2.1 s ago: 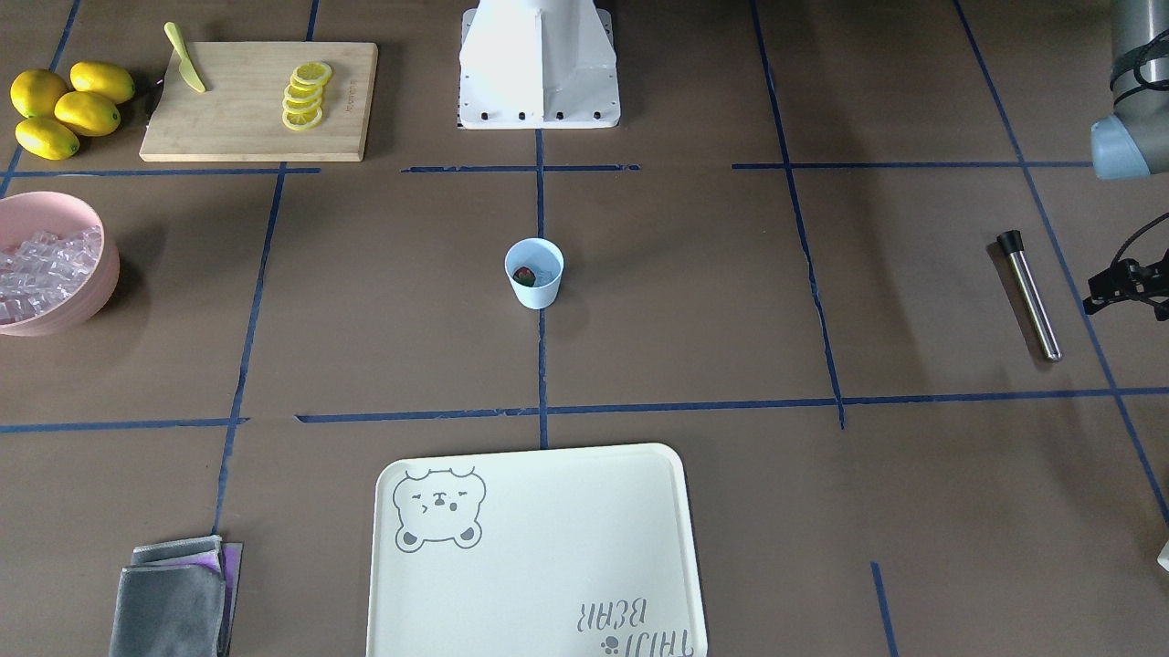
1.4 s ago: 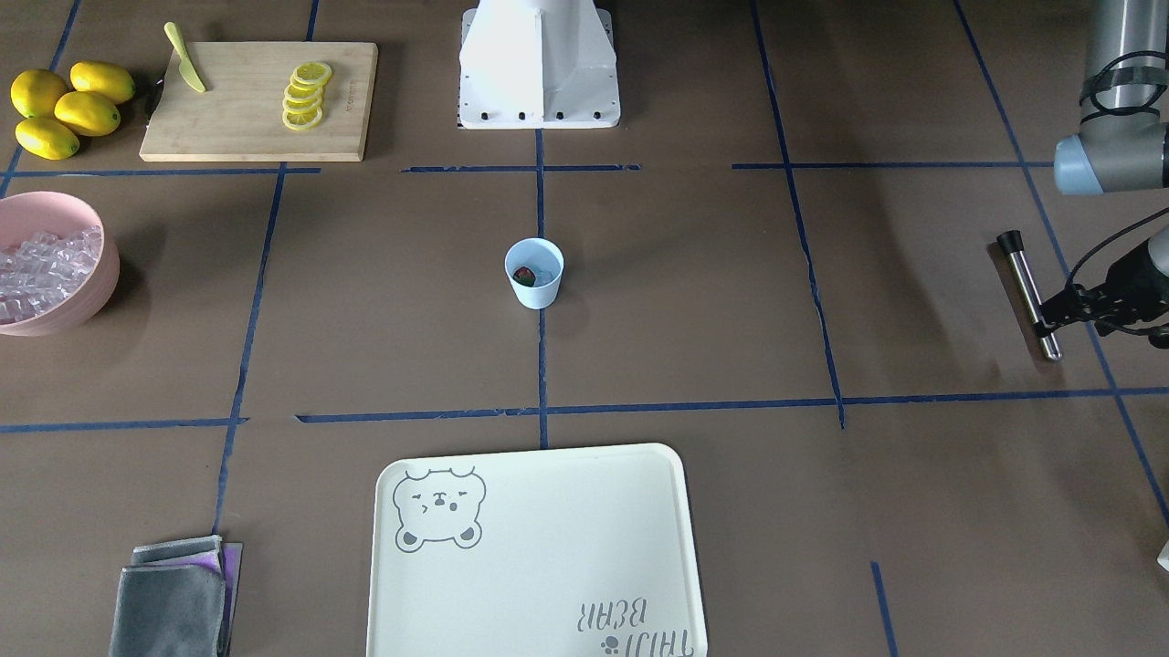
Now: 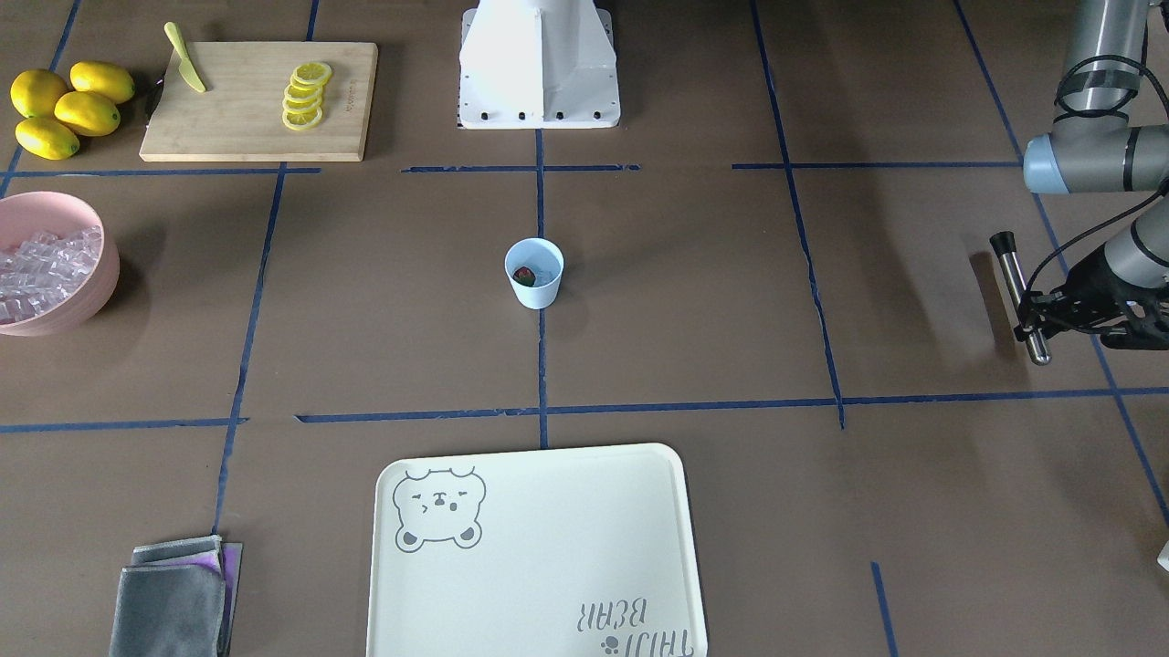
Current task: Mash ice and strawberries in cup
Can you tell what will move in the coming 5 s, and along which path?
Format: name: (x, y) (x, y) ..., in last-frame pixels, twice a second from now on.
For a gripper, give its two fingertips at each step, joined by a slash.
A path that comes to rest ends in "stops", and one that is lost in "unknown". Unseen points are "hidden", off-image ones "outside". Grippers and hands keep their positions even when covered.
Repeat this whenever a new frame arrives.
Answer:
steel muddler with black tip: (1019, 297) (947, 301) (874, 305) (754, 287) (623, 253) (560, 232) (523, 221) (525, 226) (524, 228) (519, 219) (605, 241)
robot's left gripper: (1033, 337)/(1016, 337) (992, 346)/(970, 337) (885, 340)/(864, 321) (712, 296)/(696, 274) (578, 242)/(566, 220) (511, 206)/(500, 185) (504, 208)/(494, 188) (511, 222)/(502, 204) (508, 220)/(499, 202) (494, 203)/(483, 183) (490, 204)/(474, 182)

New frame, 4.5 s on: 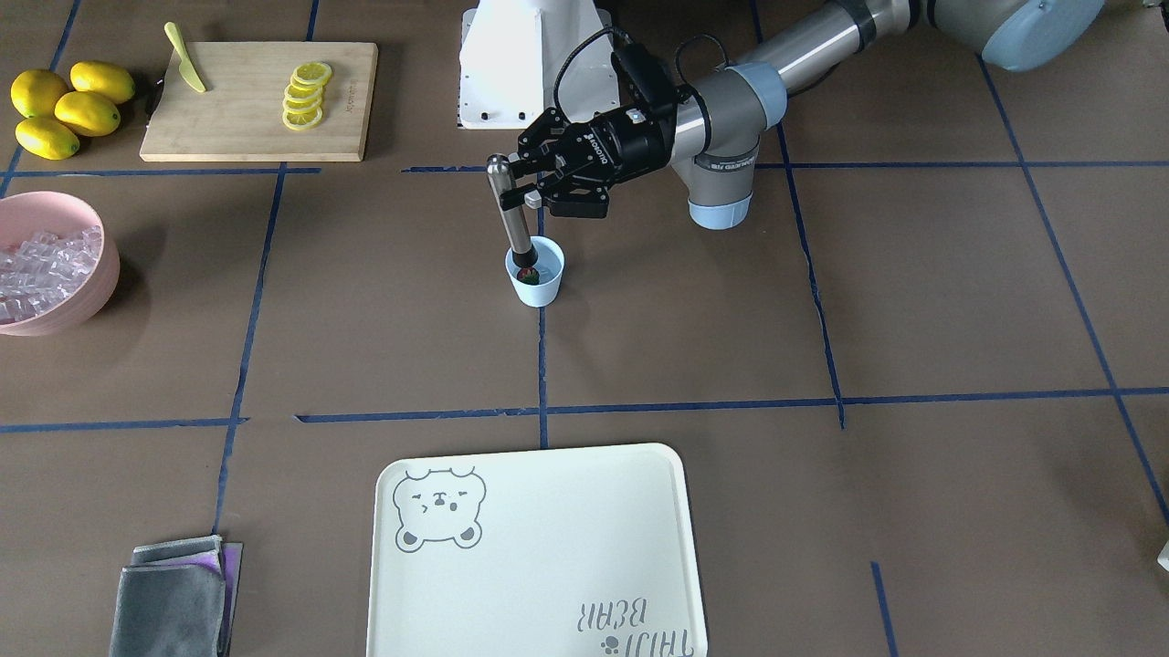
steel muddler with black tip: (513, 217) (600, 239) (686, 262) (777, 279) (888, 277) (999, 275) (1062, 277) (1056, 286) (1049, 294) stops
robot's left gripper: (495, 204)/(484, 184) (488, 202)/(473, 180) (581, 279)/(560, 264) (801, 326)/(776, 318) (1020, 311)/(994, 311) (1079, 305)/(1057, 306) (1086, 321)/(1066, 323) (1086, 322)/(1063, 325) (1097, 313)/(1037, 317) (1143, 287)/(1080, 282) outside

